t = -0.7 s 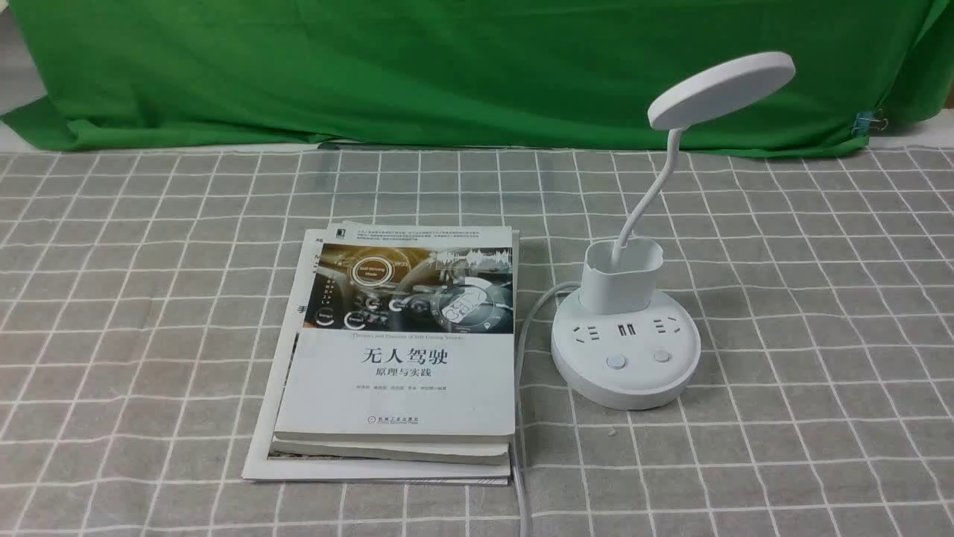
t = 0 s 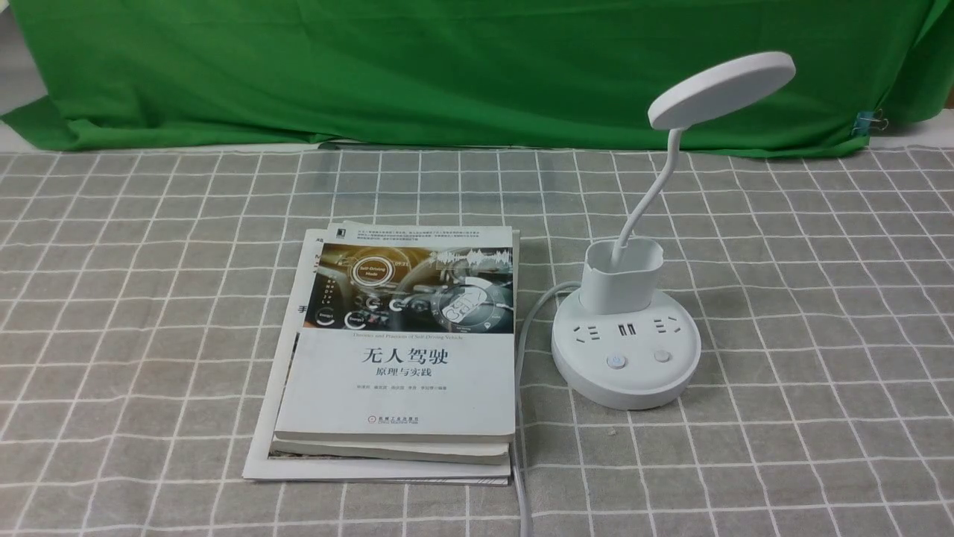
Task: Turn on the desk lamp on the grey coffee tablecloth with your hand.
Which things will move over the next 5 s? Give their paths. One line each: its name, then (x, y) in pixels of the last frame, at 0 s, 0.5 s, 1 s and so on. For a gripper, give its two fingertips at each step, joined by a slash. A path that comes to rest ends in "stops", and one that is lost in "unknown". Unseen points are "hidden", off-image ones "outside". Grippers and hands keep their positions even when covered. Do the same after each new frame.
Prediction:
robot's right gripper: outside outside outside outside (834, 385)/(838, 384) (664, 356)/(667, 354) (661, 335)/(664, 334) (653, 343)/(657, 342) (674, 316)/(677, 314) (795, 373)/(799, 372) (867, 409)/(876, 406)

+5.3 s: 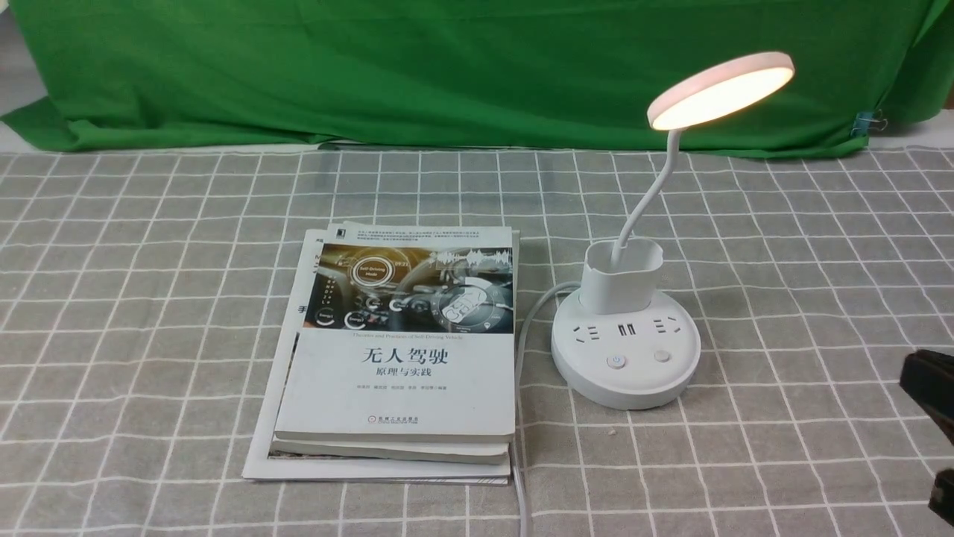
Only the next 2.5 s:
robot's right gripper: (912, 374)/(916, 373) outside outside outside stops

